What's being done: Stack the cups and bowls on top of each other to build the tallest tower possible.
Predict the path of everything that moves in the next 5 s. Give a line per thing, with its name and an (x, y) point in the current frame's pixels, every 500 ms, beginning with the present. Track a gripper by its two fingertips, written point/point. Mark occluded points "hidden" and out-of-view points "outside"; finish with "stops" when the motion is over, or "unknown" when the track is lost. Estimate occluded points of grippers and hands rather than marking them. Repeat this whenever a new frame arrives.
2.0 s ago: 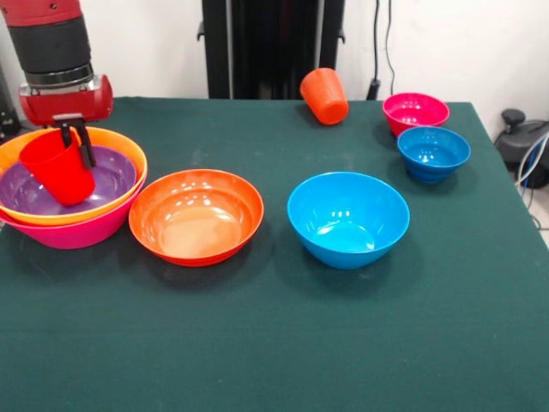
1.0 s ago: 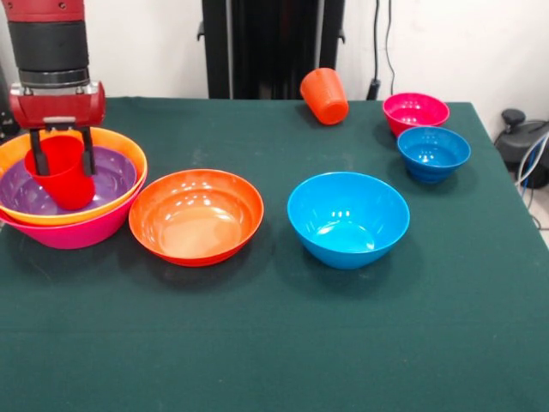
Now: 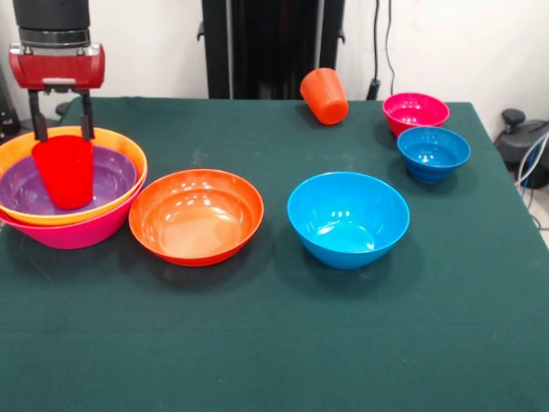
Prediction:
gripper: (88, 140)/(55, 140) (99, 136)/(66, 137) (117, 128)/(86, 130) (147, 101)/(118, 103) (171, 80)/(143, 83) (210, 93)/(182, 97) (269, 111)/(241, 115) (292, 94)/(265, 95) (303, 68)/(276, 67) (316, 63)/(289, 61) (335, 71)/(307, 70)

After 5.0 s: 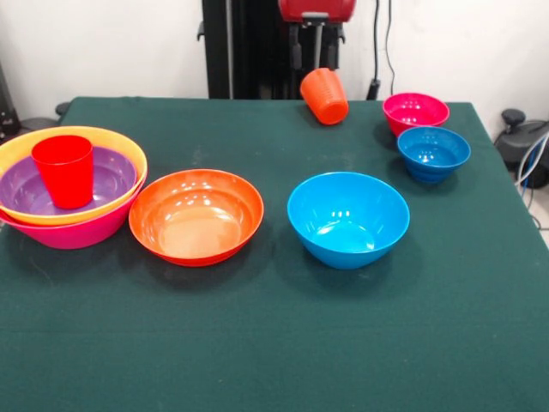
gripper: (334, 70)/(306, 69) (358, 80)/(331, 80) (375, 86)/(349, 84) (377, 93)/(352, 89) (386, 117)/(362, 110) (406, 148)/(382, 139) (399, 159)/(376, 150) (396, 174)/(373, 165) (419, 177)/(395, 169) (455, 158)/(427, 154) (469, 131)/(439, 129)

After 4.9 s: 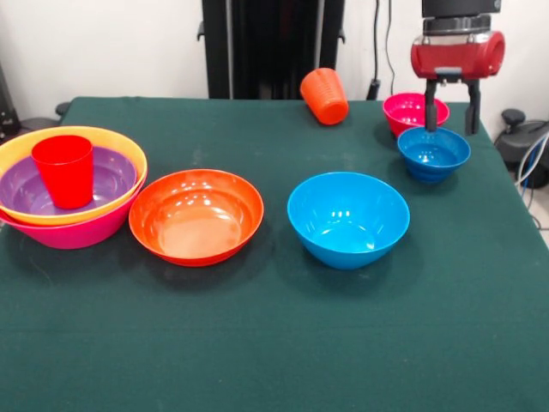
small blue bowl: (433, 154) (433, 154) (433, 154) (435, 150) (434, 149) (444, 156) (447, 157) (447, 157) (447, 157) (449, 158) (450, 160)
gripper: (469, 134)/(440, 131) (460, 137)/(432, 134) (443, 154)/(417, 150) (434, 163)/(409, 159) (429, 161)/(405, 157) (419, 147)/(395, 143) (411, 127)/(387, 124) (413, 127)/(389, 124) (418, 129)/(395, 126) (421, 137)/(398, 134) (422, 145)/(399, 142)

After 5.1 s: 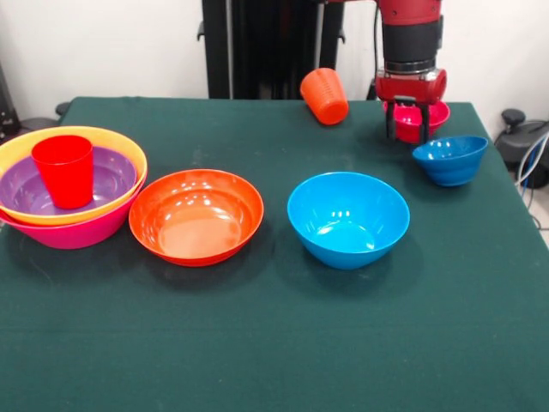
small blue bowl: (450, 161) (459, 164) (466, 168) (469, 170) (464, 168) (456, 171) (464, 176) (466, 178) (463, 159) (439, 130) (401, 90)
gripper: (422, 145)/(399, 142) (429, 147)/(404, 145) (441, 142)/(414, 141) (441, 149)/(414, 147) (438, 174)/(412, 172) (437, 187)/(420, 185) (437, 187)/(436, 187) (436, 187)/(435, 187) (433, 171)/(433, 171) (411, 140)/(411, 140) (376, 101)/(376, 101)

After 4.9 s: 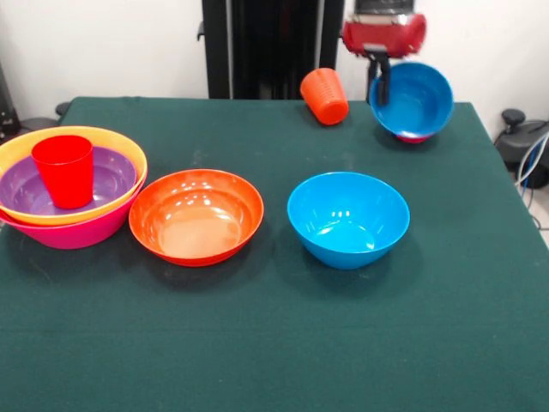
small blue bowl: (412, 100) (356, 51) (313, 16) hidden hidden hidden hidden hidden hidden hidden (2, 81)
gripper: (372, 97)/(372, 97) (319, 50)/(319, 50) (286, 14)/(286, 14) outside outside outside outside outside outside outside outside

